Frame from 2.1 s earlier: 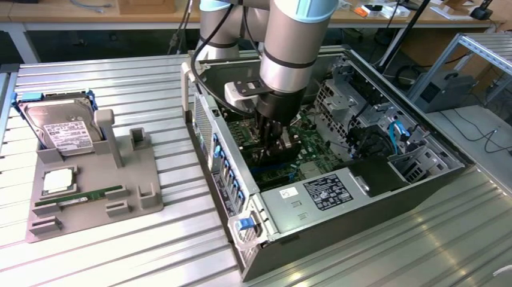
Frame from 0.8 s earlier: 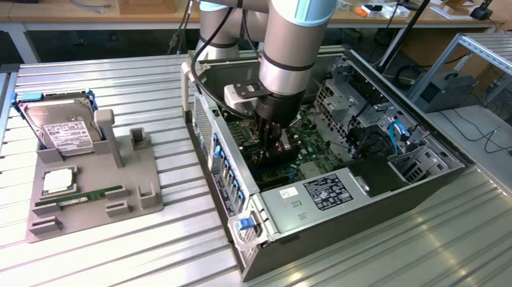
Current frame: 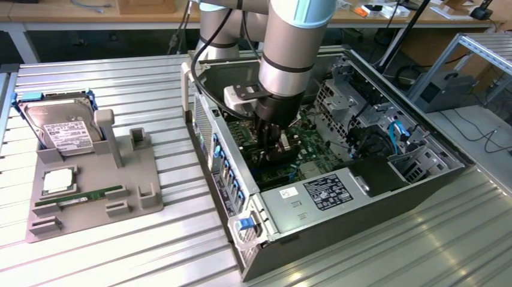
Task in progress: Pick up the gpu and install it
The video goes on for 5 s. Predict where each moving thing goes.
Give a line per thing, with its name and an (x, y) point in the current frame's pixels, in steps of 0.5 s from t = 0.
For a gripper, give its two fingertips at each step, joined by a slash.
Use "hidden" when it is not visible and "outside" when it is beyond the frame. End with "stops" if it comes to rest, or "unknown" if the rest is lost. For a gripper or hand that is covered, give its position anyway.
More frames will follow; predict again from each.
gripper: (261, 153)/(265, 161) (261, 150)/(266, 161) (262, 135)/(269, 146) (273, 136)/(273, 136) (289, 134)/(289, 134) (304, 131)/(304, 131) (306, 131)/(306, 131) (301, 132)/(301, 132) (282, 137)/(282, 137) (264, 144)/(264, 144) (256, 148)/(256, 148)

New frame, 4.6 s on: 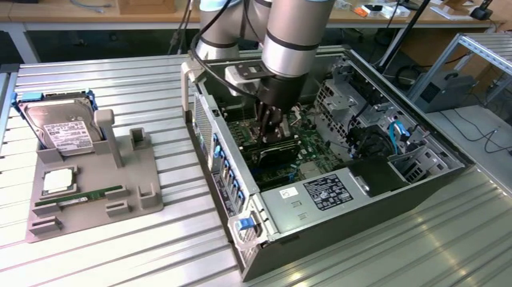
gripper: (262, 145)/(262, 145) (256, 148)/(256, 149) (255, 150)/(255, 150) (253, 151)/(253, 152) (253, 153)/(253, 153) (253, 155)/(253, 155) (253, 156)/(253, 156) (254, 157)/(254, 157) (255, 155)/(255, 155) (257, 149)/(257, 149) (267, 146)/(267, 146)

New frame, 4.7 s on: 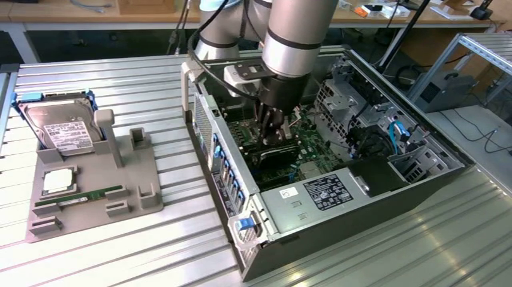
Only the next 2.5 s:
gripper: (261, 148)/(261, 148) (272, 145)/(272, 145) (282, 142)/(282, 142) (296, 138)/(296, 138) (304, 136)/(304, 137) (304, 136)/(304, 137)

